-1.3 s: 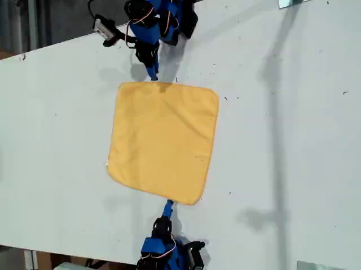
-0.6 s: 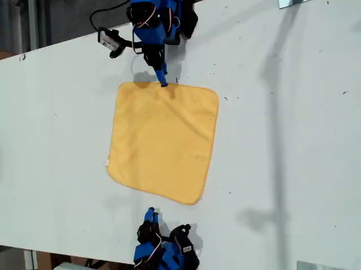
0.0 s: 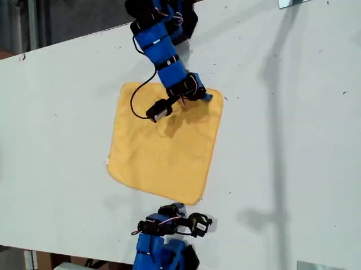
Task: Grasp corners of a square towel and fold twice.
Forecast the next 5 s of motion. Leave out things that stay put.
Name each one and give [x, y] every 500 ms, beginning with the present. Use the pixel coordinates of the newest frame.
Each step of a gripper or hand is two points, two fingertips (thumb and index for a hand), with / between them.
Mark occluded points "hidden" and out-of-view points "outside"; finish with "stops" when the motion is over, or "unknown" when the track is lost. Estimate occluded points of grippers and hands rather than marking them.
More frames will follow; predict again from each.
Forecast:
left gripper: [183, 205]/[184, 214] [183, 204]/[184, 213] [184, 203]/[185, 212] [184, 202]/[186, 211] [184, 202]/[186, 211] [185, 202]/[186, 211] [187, 200]/[188, 209] [191, 200]/[192, 210] [195, 199]/[196, 210] [195, 196]/[196, 207] [195, 193]/[195, 202]
right gripper: [211, 98]/[202, 89] [212, 99]/[204, 90] [213, 100]/[206, 92] [215, 101]/[208, 93] [220, 108]/[214, 98] [223, 110]/[218, 102] [221, 107]/[219, 102] stops

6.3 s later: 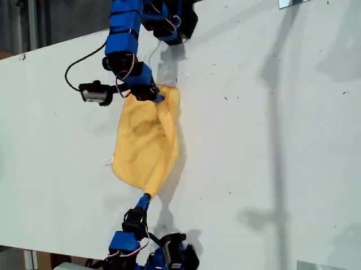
yellow square towel: [147, 138] [141, 136] [127, 128] [126, 128] [127, 130] [131, 132] [134, 133] stops
left gripper: [148, 195]/[149, 197] [119, 189]/[121, 192] [91, 177]/[93, 181] [94, 176]/[96, 179] [98, 179]/[100, 182] [109, 180]/[111, 184] [117, 178]/[119, 182] [118, 182]/[119, 186] [116, 178]/[118, 191] [113, 180]/[117, 196] [111, 186]/[115, 200]
right gripper: [162, 100]/[159, 93] [136, 86]/[134, 80] [118, 75]/[117, 69] [119, 80]/[119, 74] [122, 85]/[122, 79] [133, 86]/[131, 80] [145, 88]/[142, 80] [148, 93]/[146, 83] [148, 99]/[147, 82] [149, 98]/[149, 78] [150, 94]/[150, 75]
hand on the left: outside outside outside [331, 205]/[328, 220] [341, 204]/[337, 221] outside outside outside outside outside outside

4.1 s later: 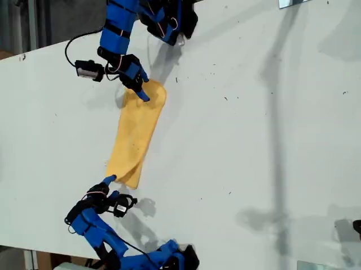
yellow square towel: [135, 134] [135, 134] [135, 133] [135, 128] [135, 119] [134, 113] [133, 107] [132, 115] [131, 123] [130, 130] [130, 132]
left gripper: [115, 177]/[118, 192] [112, 182]/[116, 197] [110, 187]/[115, 202] [108, 191]/[113, 206] [107, 195]/[112, 209] [109, 195]/[111, 208] [112, 196]/[110, 206] [123, 201]/[125, 211] [133, 206]/[141, 215] [141, 210]/[151, 218] [141, 210]/[152, 217]
right gripper: [148, 101]/[147, 81] [150, 97]/[149, 77] [151, 93]/[151, 74] [149, 85]/[149, 69] [146, 73]/[144, 65] [138, 67]/[137, 60] [130, 62]/[130, 55] [126, 87]/[125, 80] [123, 111]/[120, 104] [121, 133]/[119, 127] [113, 144]/[111, 135]

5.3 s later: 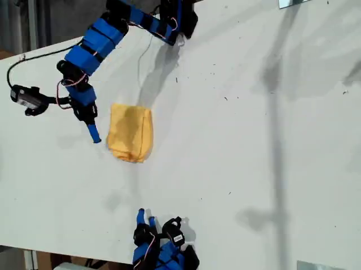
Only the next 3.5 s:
yellow square towel: [130, 133] [130, 133] [130, 133] [133, 132] [158, 134] [168, 134] stops
right gripper: [98, 142]/[95, 129] [117, 117]/[115, 107] [129, 140]/[124, 130] [134, 141]/[130, 133] [165, 145]/[158, 137] [172, 135]/[165, 127] [162, 112]/[158, 105] [151, 89]/[151, 82]

